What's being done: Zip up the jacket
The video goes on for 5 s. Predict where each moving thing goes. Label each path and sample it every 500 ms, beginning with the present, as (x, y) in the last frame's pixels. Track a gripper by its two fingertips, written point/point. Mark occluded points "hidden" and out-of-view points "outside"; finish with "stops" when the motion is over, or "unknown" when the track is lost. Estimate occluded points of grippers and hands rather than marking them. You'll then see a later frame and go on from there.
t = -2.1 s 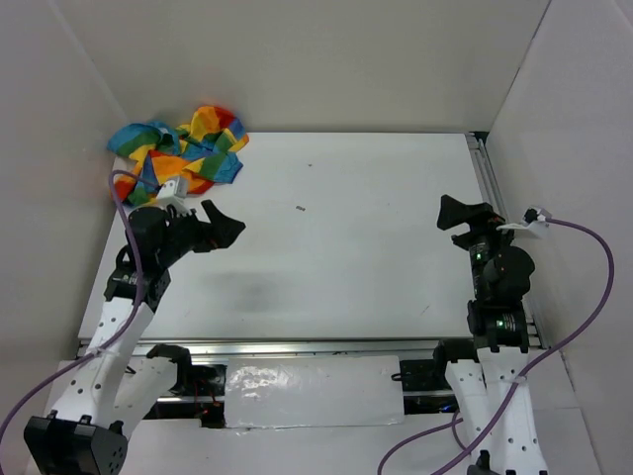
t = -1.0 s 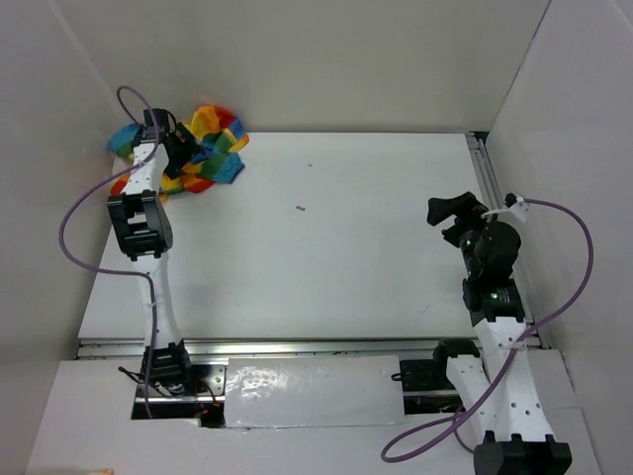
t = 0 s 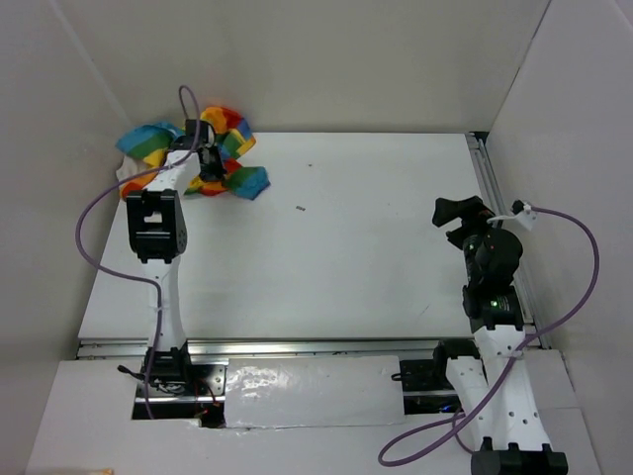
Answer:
rainbow striped hooded jacket: (190, 155) (294, 213) (372, 289) (334, 285) (332, 282) (328, 249) (342, 198) (341, 202) (320, 149) (302, 187) (290, 229)
robot's left gripper: (224, 178)/(224, 178) (315, 164)/(315, 164) (263, 182)/(263, 182) (217, 192)/(217, 192) (214, 185)/(214, 185) (183, 158)/(183, 158) (95, 133)/(95, 133) (170, 113)/(170, 113) (108, 85)/(108, 85) (219, 241)/(219, 241) (226, 243)/(238, 244)
robot's right gripper: (441, 199)/(465, 218) (448, 201)/(471, 220) (429, 204)/(453, 223) (408, 233)/(433, 254) (391, 244)/(402, 251) (444, 171)/(444, 171) (543, 156)/(543, 156) (478, 67)/(478, 67) outside (410, 139)/(412, 139) (406, 136)/(436, 144)

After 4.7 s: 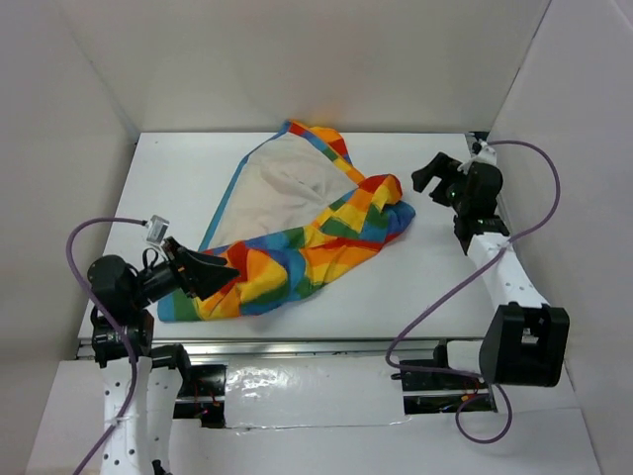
rainbow striped hooded jacket: (292, 228) (289, 231) (287, 234) (287, 234) (291, 238) (295, 242) (295, 242) (309, 245) (315, 251) (309, 255) (309, 255)
robot's left gripper: (226, 259)/(237, 267) (251, 210)/(273, 202) (208, 238)/(231, 217) (193, 255)/(211, 231) (204, 246)/(223, 224) (243, 177)/(266, 164) (250, 202)/(272, 188) (253, 237)/(277, 223) (277, 315)/(308, 306) (271, 271)/(301, 260) (258, 271)/(286, 259)
robot's right gripper: (413, 173)/(440, 184) (357, 167)/(386, 169) (274, 289)/(300, 271) (248, 305)/(249, 304) (379, 311)/(382, 313) (358, 257)/(390, 273) (322, 244)/(352, 252) (339, 202)/(364, 215) (328, 168)/(353, 175) (337, 185)/(368, 185) (313, 222)/(341, 218)

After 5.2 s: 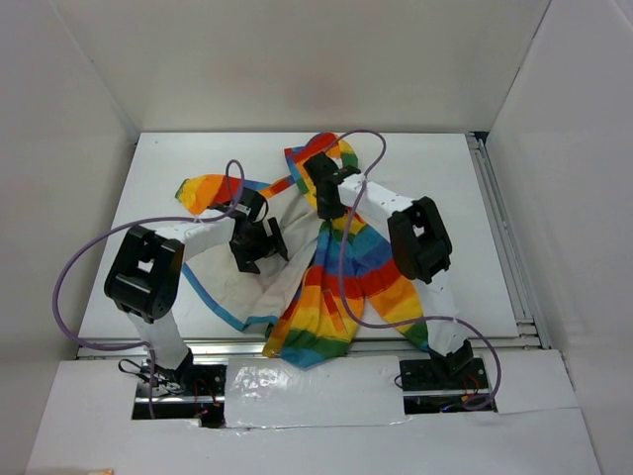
rainbow striped hooded jacket: (309, 254) (317, 240) (318, 237) (315, 237) (312, 236) (312, 232) (313, 231) (314, 231) (319, 231) (328, 228) (331, 232)
robot's left gripper: (260, 271)/(286, 259) (258, 271)/(285, 258) (255, 268)/(282, 254) (210, 255)/(233, 236) (212, 240)/(236, 219) (189, 265)/(206, 239) (175, 282)/(187, 253) (176, 260)/(177, 256) (193, 239)/(193, 239) (308, 264)/(308, 264) (323, 301)/(350, 317)
robot's right gripper: (328, 217)/(335, 217) (372, 185)/(373, 186) (363, 180)/(390, 186) (326, 267)/(355, 267) (331, 272)/(361, 279) (373, 231)/(400, 244) (370, 216)/(397, 229) (370, 208)/(397, 221) (367, 221)/(396, 232) (377, 232)/(406, 243) (388, 235)/(416, 250)

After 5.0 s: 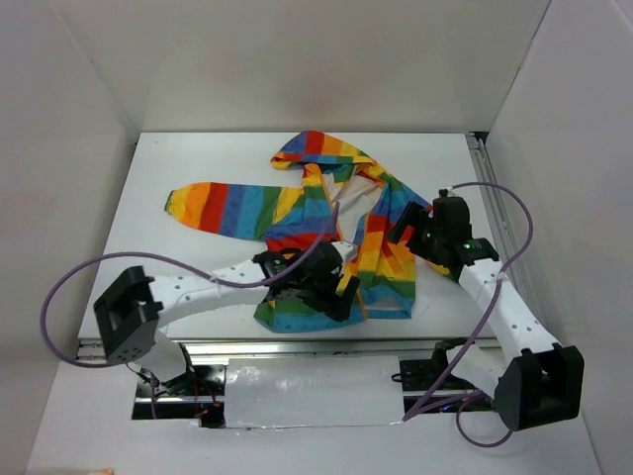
rainbow striped hooded jacket: (331, 232) (331, 232) (331, 232) (330, 231) (328, 228) (329, 219) stops
robot's left gripper: (321, 300)/(349, 315) (323, 295)/(353, 300) (330, 302)/(348, 303) (324, 302)/(324, 302) (308, 305)/(308, 305) (293, 306)/(318, 310) (326, 298)/(356, 302) (309, 307)/(341, 307) (317, 304)/(349, 303) (314, 308)/(344, 306) (322, 311)/(341, 308)
robot's right gripper: (387, 236)/(415, 250) (383, 249)/(410, 263) (387, 251)/(414, 266) (355, 269)/(383, 274) (352, 258)/(380, 268) (348, 225)/(375, 237) (374, 210)/(402, 225) (388, 211)/(416, 228) (390, 215)/(417, 232) (393, 217)/(420, 235) (397, 215)/(425, 234)

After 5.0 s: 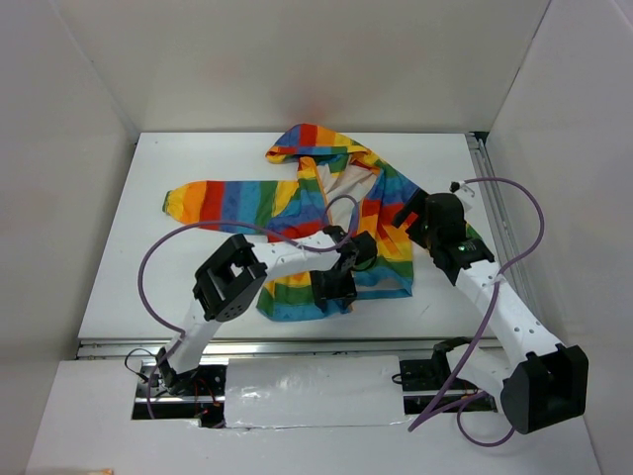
robot's left gripper: (322, 311)/(341, 308) (319, 309)/(319, 309) (309, 302)/(309, 302) (313, 301)/(313, 301) (312, 300)/(312, 300) (306, 294)/(306, 294) (300, 292)/(300, 292) (296, 289)/(296, 289) (295, 290)/(295, 290) (296, 287)/(296, 287) (307, 277)/(307, 277)
robot's right gripper: (397, 215)/(425, 234) (378, 229)/(408, 242) (348, 259)/(379, 264) (346, 265)/(376, 272) (359, 263)/(364, 265) (382, 244)/(385, 244) (398, 250)/(398, 250) (360, 284)/(362, 284) (344, 299)/(365, 298) (353, 298)/(353, 298) (344, 264)/(344, 264)

